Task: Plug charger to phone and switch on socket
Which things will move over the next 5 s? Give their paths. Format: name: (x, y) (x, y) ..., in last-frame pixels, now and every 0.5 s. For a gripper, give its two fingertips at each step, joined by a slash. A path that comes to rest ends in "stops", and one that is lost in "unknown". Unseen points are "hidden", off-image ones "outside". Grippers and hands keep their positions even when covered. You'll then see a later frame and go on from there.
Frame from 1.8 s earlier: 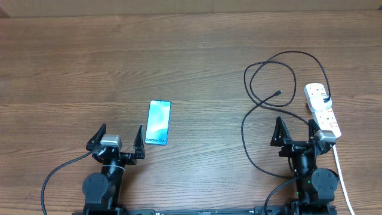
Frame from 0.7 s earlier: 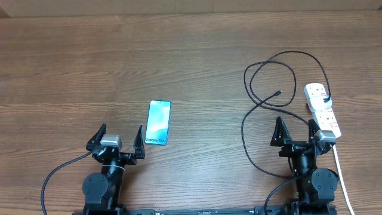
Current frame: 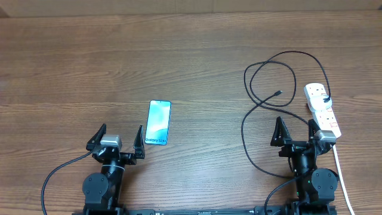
robot's left gripper: (106, 125)/(138, 127) (106, 125)/(138, 127) (106, 125)/(138, 127) (106, 125)/(138, 127) (106, 125)/(138, 127) (107, 125)/(139, 127) (111, 127)/(142, 131) (114, 114)/(146, 119) (127, 101)/(157, 105) (149, 110)/(176, 116) (152, 116)/(179, 121)

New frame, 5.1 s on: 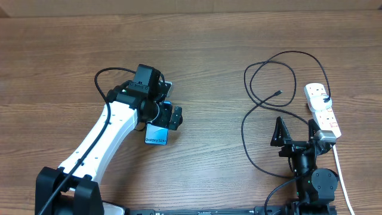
robot's left gripper: (152, 116)/(179, 121) (149, 116)/(176, 121) (145, 120)/(172, 121) (145, 124)/(171, 125) (145, 124)/(171, 125) (148, 127)/(166, 125) (143, 128)/(169, 124) (143, 126)/(170, 122) stops

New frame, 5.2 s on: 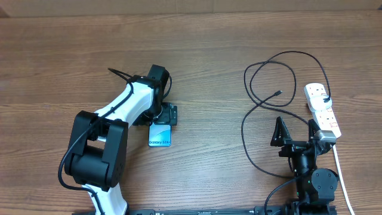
blue-screen Galaxy phone: (160, 124) (160, 124) (159, 125) (161, 126) (163, 125) (164, 122) (165, 113) (165, 105) (167, 102) (171, 105) (175, 108)
robot's left gripper: (145, 126)/(171, 126) (148, 127)/(168, 128) (150, 129)/(168, 127) (152, 129)/(169, 126) (155, 129)/(171, 126) (156, 126)/(172, 123) (156, 116)/(173, 113) (154, 106)/(172, 102) (158, 105)/(175, 100) (162, 106)/(179, 100) (168, 112)/(185, 105)

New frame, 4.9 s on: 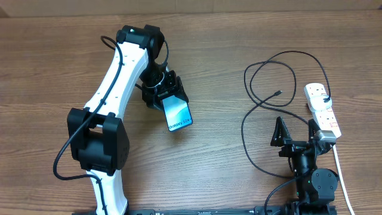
blue-screen Galaxy phone: (175, 107) (177, 111) (180, 112) (181, 111) (181, 109) (182, 107) (179, 103) (176, 97) (174, 94) (177, 94) (179, 94)
robot's left gripper: (167, 110)/(184, 103) (169, 115)/(186, 108) (173, 115)/(189, 108) (173, 114)/(190, 107) (174, 113)/(190, 106) (174, 112)/(190, 104) (170, 103)/(187, 98) (168, 97)/(184, 91) (165, 95)/(182, 88) (169, 95)/(186, 89) (170, 96)/(186, 88)
robot's right gripper: (280, 118)/(310, 121) (280, 118)/(310, 121) (280, 118)/(310, 121) (280, 118)/(310, 121) (280, 118)/(310, 121) (280, 118)/(310, 121) (280, 118)/(310, 121) (285, 118)/(316, 121) (258, 129)/(278, 122) (254, 133)/(262, 131) (261, 129)/(277, 140)

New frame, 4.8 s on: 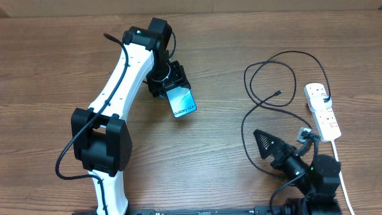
blue-screen Galaxy phone: (178, 94) (179, 94) (179, 94) (179, 94) (178, 93) (184, 91) (194, 91) (196, 91) (197, 91) (197, 91) (200, 91)
robot's left gripper: (170, 96)/(186, 89) (170, 96)/(186, 88) (170, 96)/(186, 88) (169, 96)/(185, 87) (169, 95)/(184, 85) (178, 93)/(192, 82) (186, 93)/(200, 80) (189, 93)/(202, 80) (189, 93)/(202, 80) (191, 93)/(204, 80) (190, 90)/(211, 72)
robot's right gripper: (256, 132)/(269, 138) (255, 130)/(271, 147) (234, 129)/(251, 145) (216, 126)/(237, 136) (217, 119)/(237, 129) (207, 102)/(225, 110) (196, 97)/(212, 101) (198, 92)/(205, 94) (200, 92)/(203, 93) (202, 93)/(203, 93) (205, 92)/(205, 92)

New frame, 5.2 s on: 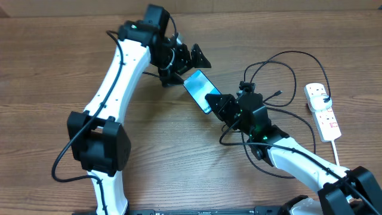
blue-screen Galaxy phone: (202, 92) (196, 95) (192, 97) (192, 99) (191, 101) (191, 103) (191, 100) (193, 88) (186, 92) (183, 93) (181, 94)
robot's left gripper: (184, 81)/(207, 66) (153, 71)/(185, 69) (136, 84)/(170, 84) (153, 99)/(179, 89) (159, 105)/(183, 92) (165, 102)/(188, 93) (168, 95)/(189, 87) (169, 101)/(187, 87) (174, 102)/(183, 87) (177, 99)/(180, 92) (178, 95)/(178, 95)
robot's right gripper: (209, 97)/(209, 97) (203, 99)/(203, 99) (200, 102)/(200, 102) (199, 103)/(199, 103) (198, 105)/(198, 105) (197, 106)/(197, 106) (198, 106)/(198, 106) (206, 94)/(206, 94) (190, 98)/(190, 98) (186, 101)/(186, 101) (187, 99)/(186, 100)

